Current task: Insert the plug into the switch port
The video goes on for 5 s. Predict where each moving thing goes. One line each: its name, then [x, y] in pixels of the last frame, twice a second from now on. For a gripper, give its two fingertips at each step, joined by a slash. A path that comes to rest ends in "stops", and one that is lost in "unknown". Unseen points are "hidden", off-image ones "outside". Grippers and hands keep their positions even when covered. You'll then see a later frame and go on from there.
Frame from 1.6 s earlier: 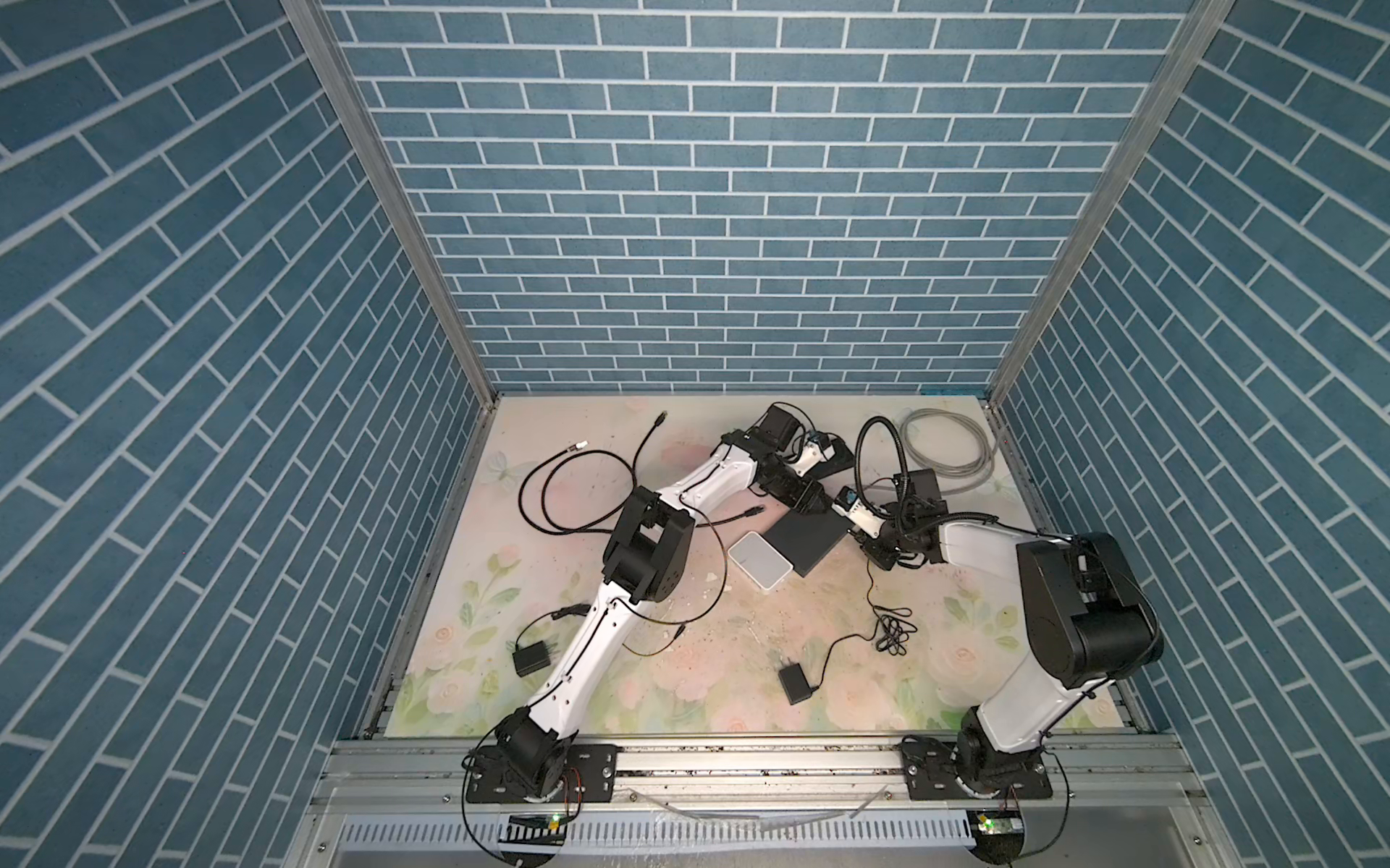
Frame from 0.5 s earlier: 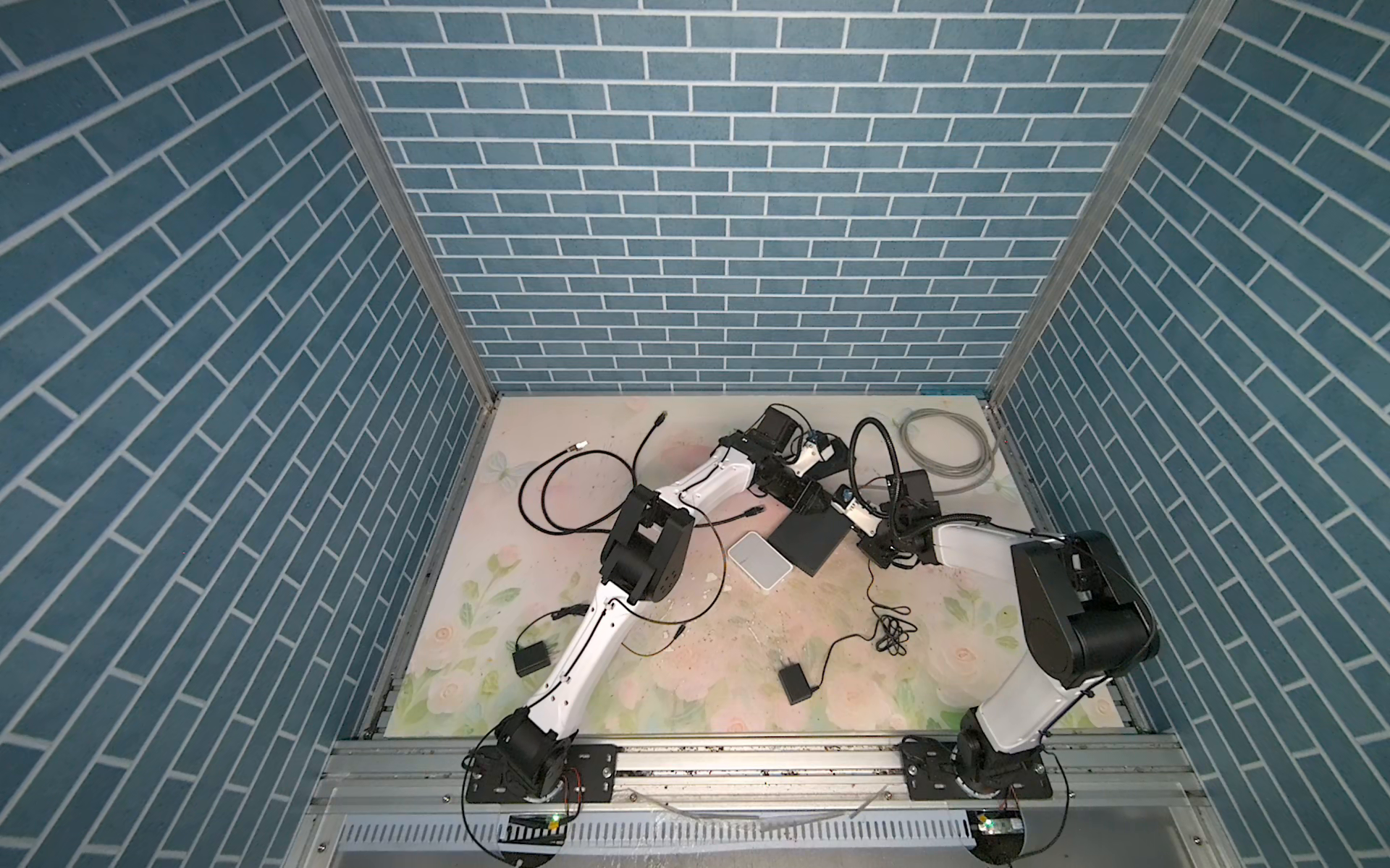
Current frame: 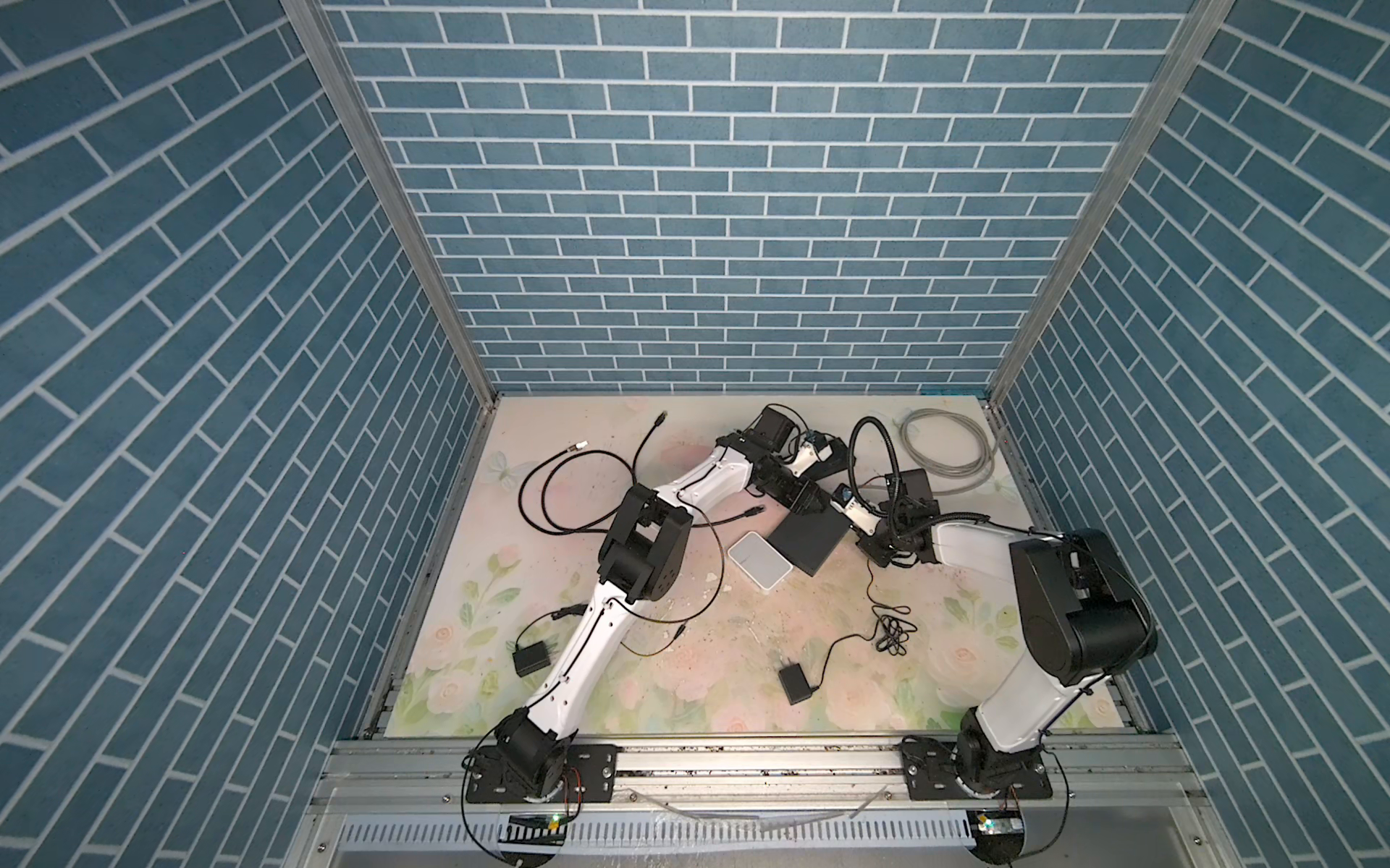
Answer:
robot's right gripper: [856, 533]/[857, 532] [848, 549]/[852, 541] [860, 532]/[867, 524] [860, 558]/[865, 553] stops

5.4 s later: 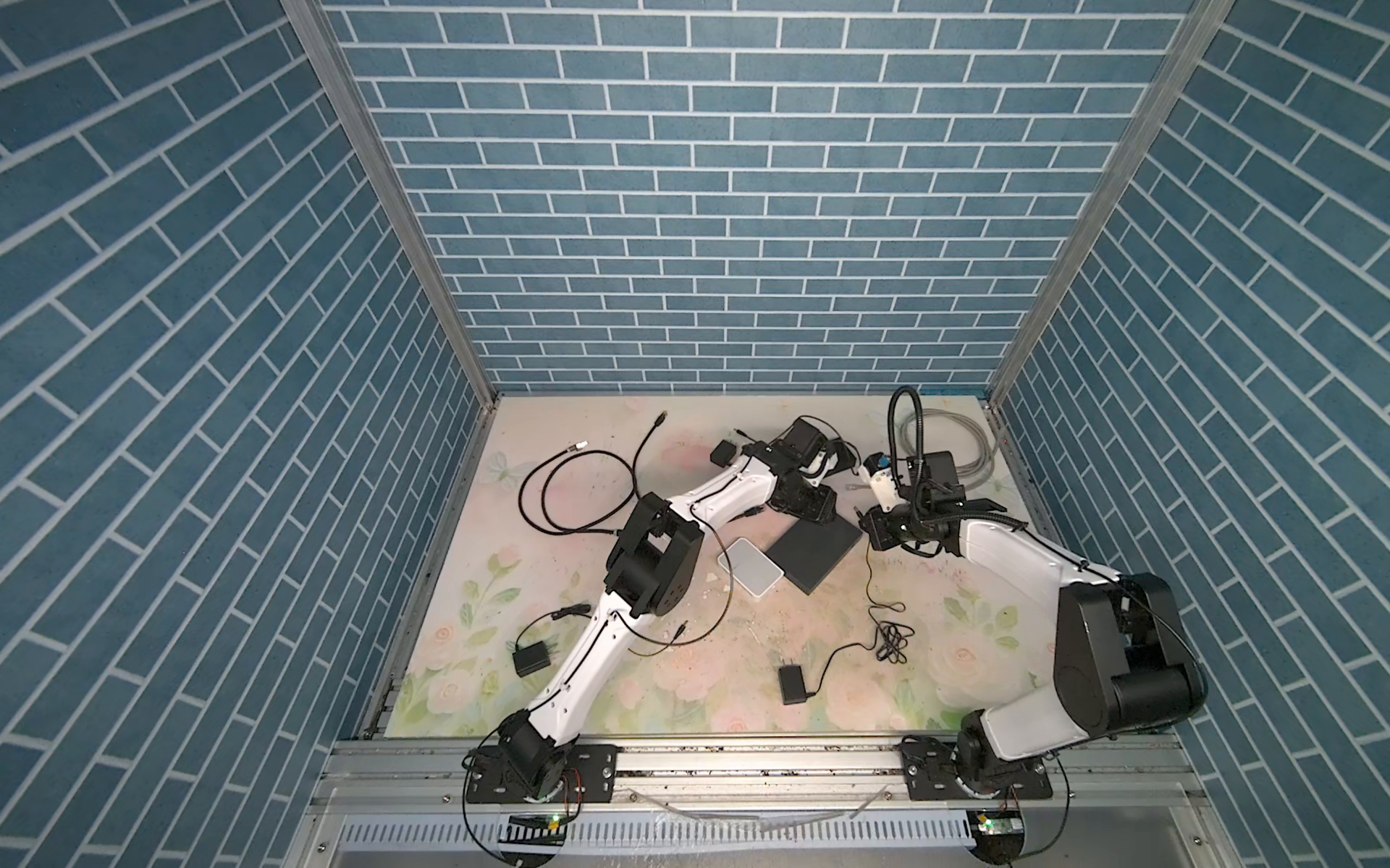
black power adapter with tangled cord: [856, 640] [856, 646] [856, 654] [858, 662] stops
robot's left gripper: [809, 511]/[832, 519] [810, 510]/[835, 520] [835, 519]/[857, 532] [841, 523]/[861, 538] [847, 534]/[863, 549] stops
robot's right gripper: [861, 525]/[863, 524] [871, 561]/[872, 561] [864, 577]/[865, 577] [866, 586]/[867, 586] [862, 609]/[864, 609] stops

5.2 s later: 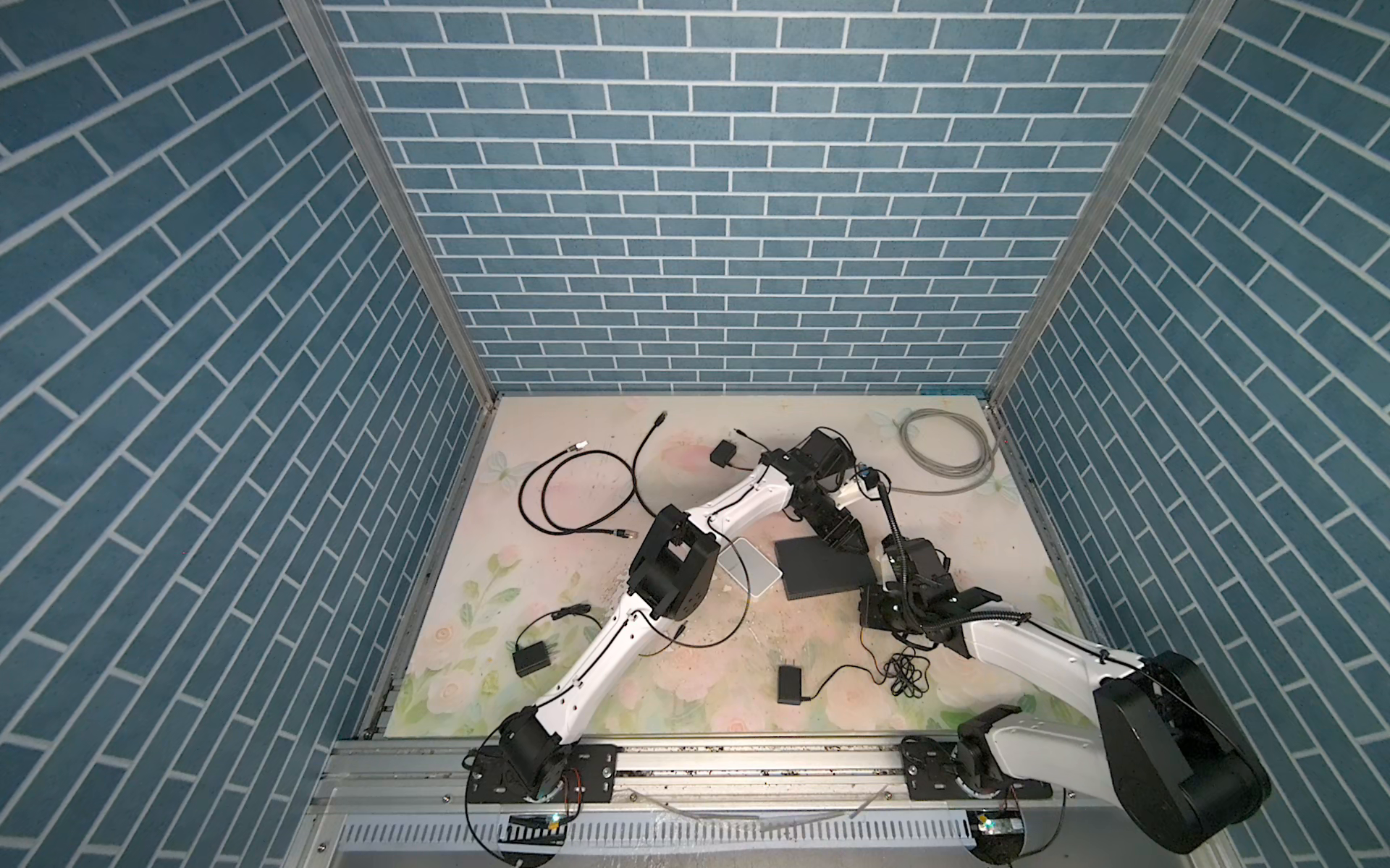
robot's right gripper: [861, 607]/[862, 608] [860, 603]/[862, 603] [860, 595]/[861, 595] [856, 587]/[857, 587] [850, 575]/[856, 575] [864, 582]/[882, 584] [874, 595]/[881, 597] [866, 596]/[869, 596] [866, 593]/[867, 593] [861, 586]/[862, 586] [858, 579]/[859, 579]

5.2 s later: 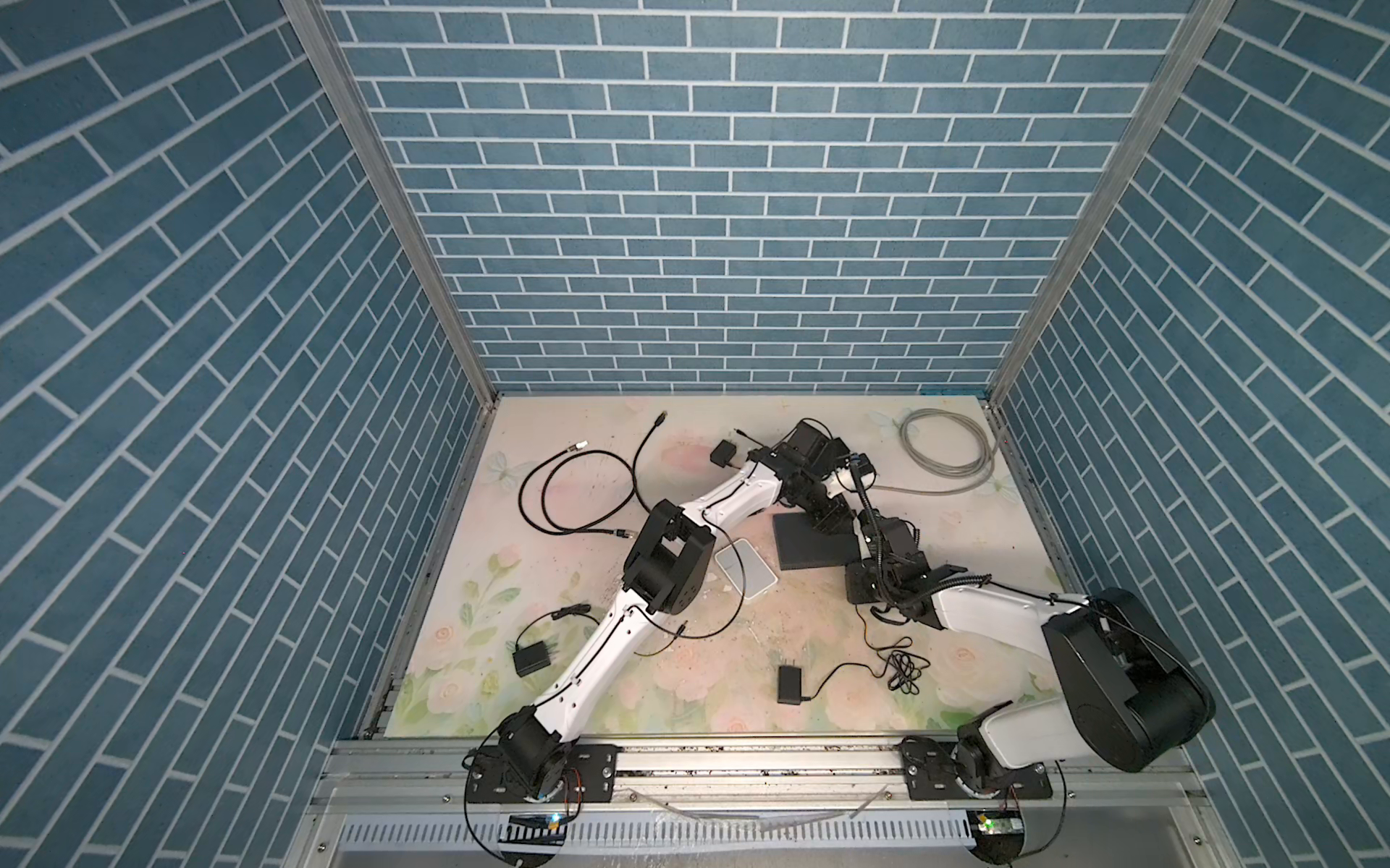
dark grey network switch: [817, 540] [817, 541] [825, 550] [830, 556] [830, 556] [830, 556] [854, 572] [877, 586] stops
robot's left gripper: [852, 523]/[860, 539] [850, 521]/[859, 538] [847, 523]/[865, 534] [844, 521]/[867, 530] [813, 523]/[838, 531] [813, 531]/[834, 537] [824, 557]/[843, 563] [844, 581]/[866, 588] [841, 569]/[864, 575] [842, 553]/[866, 557] [820, 537]/[844, 543]
robot's right gripper: [857, 575]/[858, 575] [857, 573]/[858, 573] [872, 576]/[884, 576] [876, 554]/[902, 561] [847, 544]/[875, 565] [846, 533]/[869, 570] [863, 525]/[887, 564] [886, 513]/[919, 548] [882, 549]/[918, 581] [870, 535]/[902, 566] [893, 536]/[930, 564]

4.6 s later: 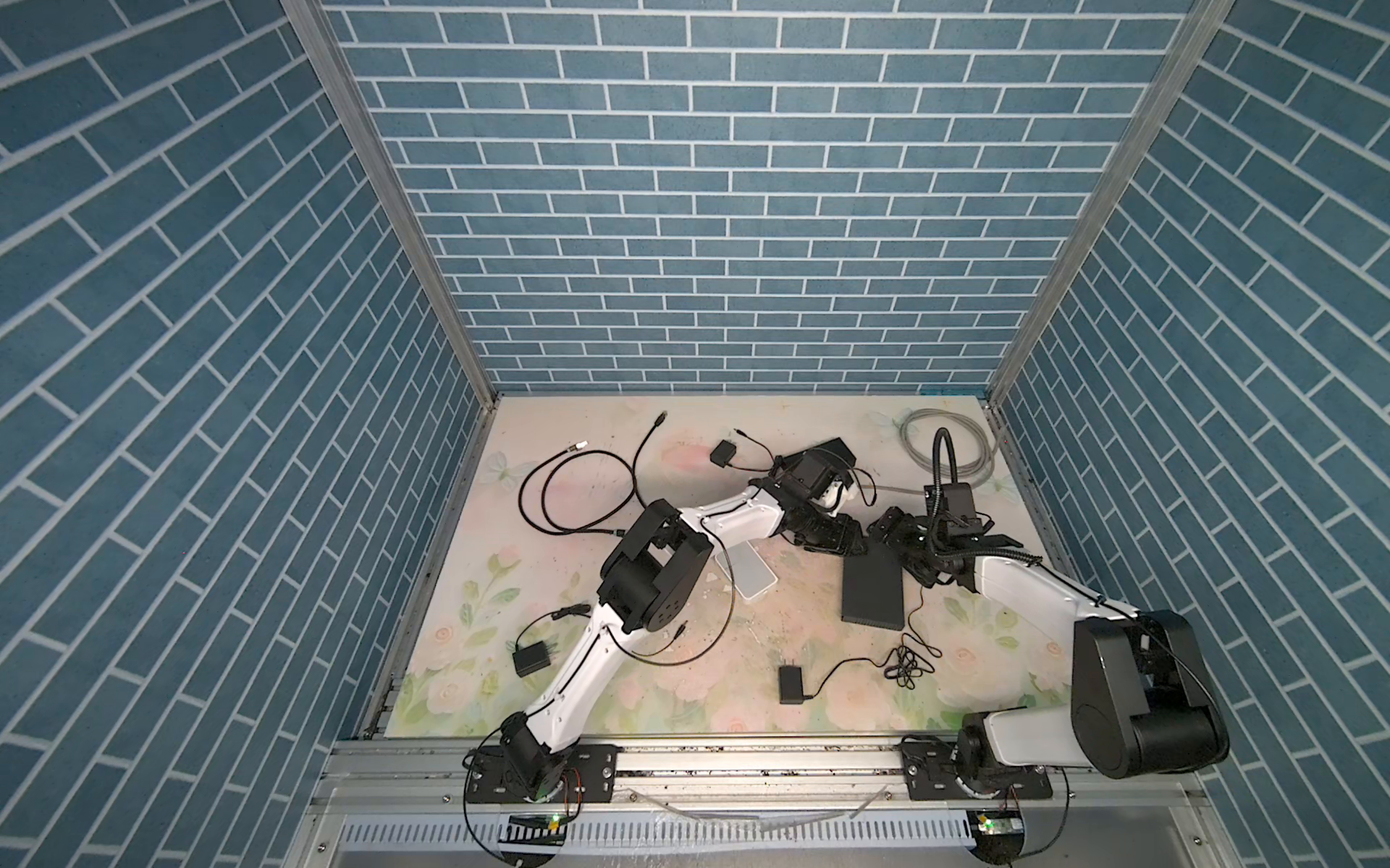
short black ethernet cable: [671, 490] [671, 490] [671, 490] [671, 490] [671, 490] [671, 490] [671, 490] [675, 497] [710, 497] [718, 495] [725, 494]
robot's left gripper: [841, 549]/[865, 552] [813, 535]/[836, 542] [693, 524]/[718, 532] [665, 605]/[688, 613] [685, 568]/[711, 574] [725, 491]/[748, 501] [735, 509]/[751, 524] [746, 519]/[747, 520] [782, 522]/[782, 523] stops
robot's right gripper: [872, 529]/[904, 560] [896, 538]/[933, 564] [896, 540]/[934, 560] [895, 529]/[932, 548] [894, 529]/[930, 546] [891, 531]/[925, 546] [893, 539]/[928, 555] [887, 530]/[914, 544] [825, 497]/[838, 511] [815, 497]/[820, 506] [812, 512]/[816, 518]

